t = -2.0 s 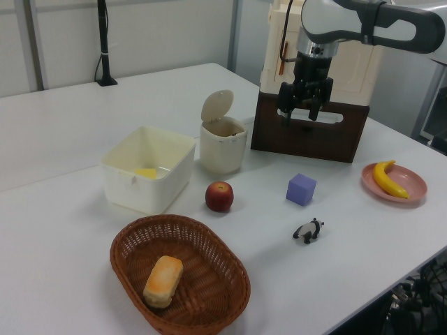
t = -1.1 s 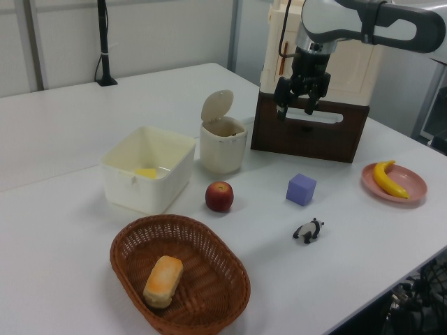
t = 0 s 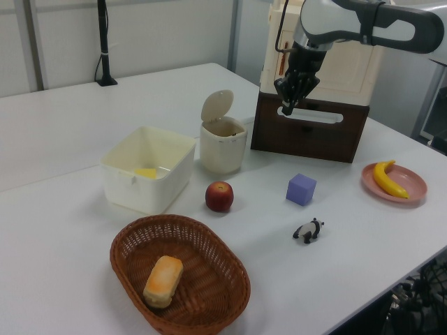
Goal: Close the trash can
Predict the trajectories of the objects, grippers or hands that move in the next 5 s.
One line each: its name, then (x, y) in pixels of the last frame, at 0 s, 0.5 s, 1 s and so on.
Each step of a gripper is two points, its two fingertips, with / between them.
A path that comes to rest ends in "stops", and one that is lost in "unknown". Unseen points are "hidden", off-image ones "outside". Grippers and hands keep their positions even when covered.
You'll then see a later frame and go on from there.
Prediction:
gripper: (286, 113)/(286, 113) (280, 111)/(279, 111) (262, 99)/(262, 99) (244, 76)/(244, 76) (233, 72)/(233, 72) (229, 76)/(229, 76) (226, 84)/(226, 84) (225, 86)/(225, 86) (222, 89)/(222, 89) (223, 89)/(223, 89) (221, 95)/(221, 95)

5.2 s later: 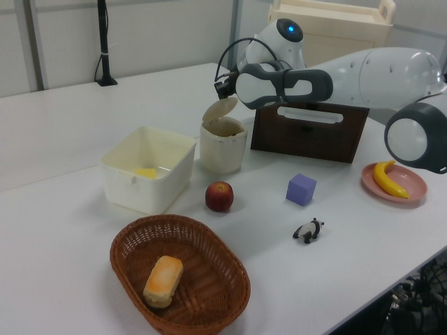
white trash can lid: (220, 110) (221, 113) (222, 116) (223, 120) (223, 124) stops
gripper: (221, 98)/(221, 98) (225, 101)/(224, 101) (228, 106)/(227, 106) (230, 115)/(230, 115) (234, 125)/(234, 125) (235, 130)/(235, 130) (235, 131)/(235, 131) (237, 103)/(237, 104) (281, 106)/(272, 108) (313, 106)/(287, 113) (322, 102)/(295, 106)

